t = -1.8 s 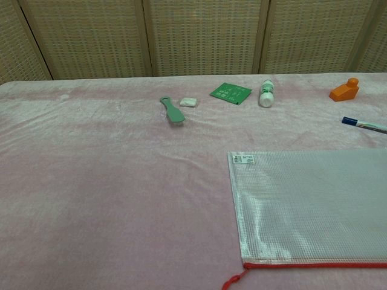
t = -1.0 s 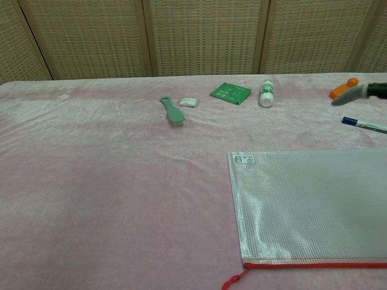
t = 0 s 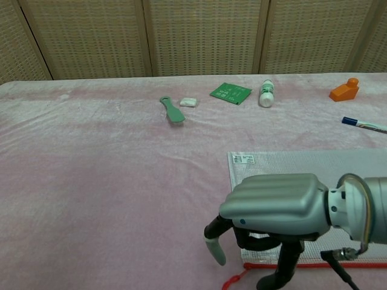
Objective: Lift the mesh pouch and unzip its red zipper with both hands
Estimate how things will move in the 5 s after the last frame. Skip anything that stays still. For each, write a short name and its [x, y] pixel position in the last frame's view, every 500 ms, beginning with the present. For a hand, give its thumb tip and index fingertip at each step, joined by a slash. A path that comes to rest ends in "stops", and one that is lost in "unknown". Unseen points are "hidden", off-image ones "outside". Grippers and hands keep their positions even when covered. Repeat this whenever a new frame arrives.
mesh pouch with red zipper: [331, 207] [331, 207] [331, 207] [331, 207] [324, 204] [310, 189] [280, 172] [260, 168] [259, 169] [259, 166] [259, 164]
left robot hand: outside outside outside outside outside outside outside outside [67, 121]/[86, 69] [118, 118]/[134, 77] [149, 121]/[161, 85]
right robot hand: [258, 286]/[223, 264] [247, 289]/[216, 274] [237, 289]/[214, 282] [230, 289]/[221, 285] [216, 265]/[213, 261] [193, 177]/[192, 172] [157, 85]/[159, 80] [140, 57]/[143, 53] [151, 61]/[153, 56] [155, 53]/[158, 48] [163, 46]/[166, 41]

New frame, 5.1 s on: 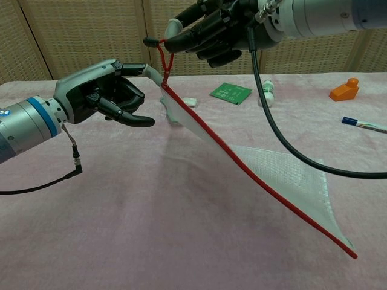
mesh pouch with red zipper: [259, 163] [259, 163] [259, 163] [258, 159] [235, 135] [219, 120] [198, 96] [179, 78] [168, 65] [162, 63] [158, 67]
left robot hand: [154, 122]/[165, 86] [168, 121]/[178, 90] [173, 106]/[175, 95] [174, 94]/[175, 88] [167, 69]/[166, 62] [163, 58]/[163, 51] [157, 38]/[154, 33] [147, 1]/[145, 0] [120, 0]/[118, 0] [106, 0]/[104, 0] [104, 0]/[104, 0]
right robot hand: [165, 45]/[167, 40] [165, 45]/[168, 40] [168, 39]/[170, 35] [169, 41]/[172, 36] [182, 71]/[184, 65] [189, 90]/[190, 85] [200, 104]/[202, 99] [215, 121]/[216, 115] [253, 144]/[255, 139] [276, 150]/[276, 145] [281, 154]/[281, 144]

